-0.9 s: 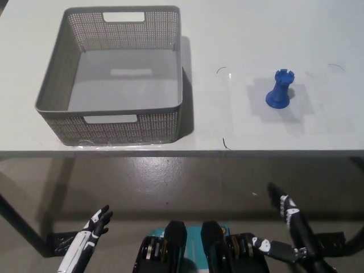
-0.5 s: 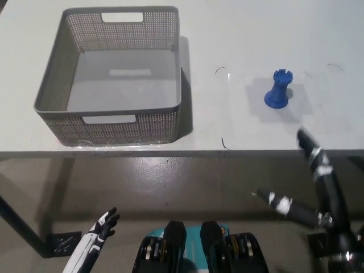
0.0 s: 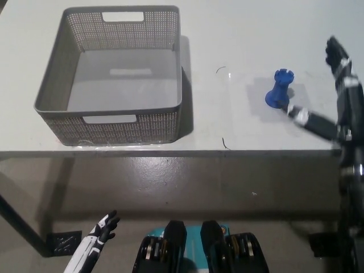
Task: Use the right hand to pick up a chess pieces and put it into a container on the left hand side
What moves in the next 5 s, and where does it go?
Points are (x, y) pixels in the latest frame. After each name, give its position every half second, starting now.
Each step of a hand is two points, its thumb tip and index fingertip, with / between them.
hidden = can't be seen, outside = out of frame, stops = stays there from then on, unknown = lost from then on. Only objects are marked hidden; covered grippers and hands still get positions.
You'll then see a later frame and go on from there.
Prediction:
blue rook chess piece: (280, 89) (280, 89) (280, 89) (280, 89) (282, 89) (288, 86) (290, 72) (272, 23) (210, 6) (128, 23) (116, 67)
left robot hand: (115, 224)/(115, 211) (116, 225)/(115, 212) (116, 225)/(115, 212) (115, 224)/(114, 210) (115, 221)/(115, 207) (116, 217)/(116, 203) (116, 214)/(116, 201) (117, 212)/(117, 198) (118, 212)/(118, 199) (119, 213)/(119, 199) (120, 215)/(120, 201)
right robot hand: (278, 103)/(332, 38) (279, 51)/(322, 11) (268, 65)/(305, 38) (263, 85)/(298, 60) (265, 89)/(296, 66) (282, 83)/(304, 73) (285, 64)/(310, 61) (267, 17)/(296, 13) (206, 1)/(235, 0) (121, 16)/(145, 7) (106, 58)/(125, 33)

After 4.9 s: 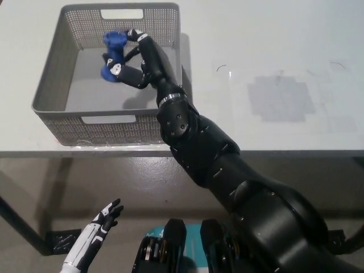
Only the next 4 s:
blue rook chess piece: (114, 56) (121, 107) (115, 108) stops
left robot hand: (119, 213)/(119, 200) (121, 220)/(122, 206) (121, 229)/(122, 216) (121, 231)/(122, 218) (122, 232)/(123, 218) (118, 237)/(118, 223) (116, 240)/(116, 226) (115, 240)/(115, 225) (112, 231)/(112, 217)
right robot hand: (105, 55)/(126, 33) (110, 68)/(118, 35) (105, 82)/(120, 39) (119, 34)/(151, 0) (186, 22)/(241, 0) (263, 104)/(315, 30) (260, 185)/(294, 132) (256, 230)/(284, 186) (254, 242)/(281, 198)

